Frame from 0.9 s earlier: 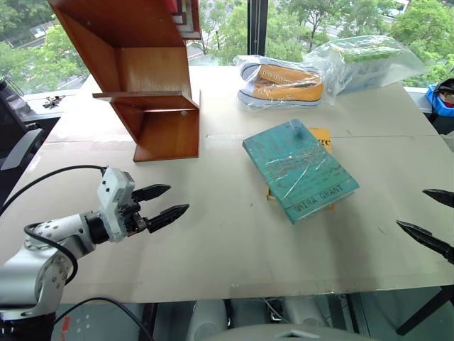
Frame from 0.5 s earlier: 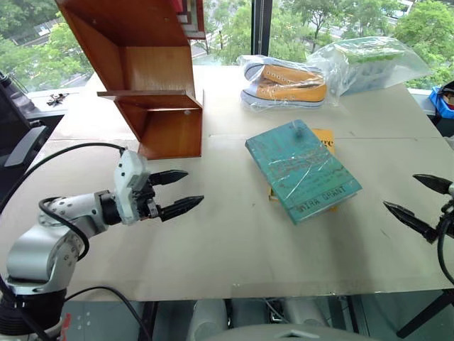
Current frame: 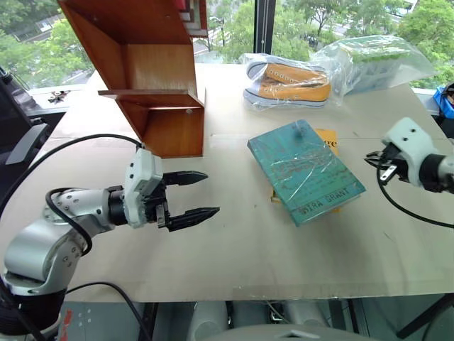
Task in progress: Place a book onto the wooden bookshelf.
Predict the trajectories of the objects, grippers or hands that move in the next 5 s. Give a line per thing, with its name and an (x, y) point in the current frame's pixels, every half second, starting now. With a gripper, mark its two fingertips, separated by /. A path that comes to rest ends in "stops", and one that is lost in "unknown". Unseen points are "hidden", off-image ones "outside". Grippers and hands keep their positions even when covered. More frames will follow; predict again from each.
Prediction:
teal book in plastic wrap: (304, 170) (297, 171) (298, 171) (302, 171) (305, 170) (288, 123) (222, 35) (196, 42) (182, 75) (180, 79) (182, 80)
left gripper: (209, 176)/(220, 209) (216, 180)/(227, 207) (248, 169)/(246, 176) (270, 164)/(261, 180) (282, 165)/(275, 175) (262, 120)/(258, 126) (217, 24)/(208, 43) (200, 29)/(193, 50) (190, 60)/(187, 82) (174, 46)/(188, 83) (178, 39)/(197, 82)
right gripper: (367, 155)/(364, 159) (341, 161)/(337, 170) (378, 165)/(360, 199) (387, 177)/(362, 219) (386, 180)/(358, 224) (382, 149)/(353, 189) (398, 100)/(370, 137) (396, 96)/(368, 133) (387, 104)/(362, 143) (395, 102)/(370, 141) (398, 100)/(375, 139)

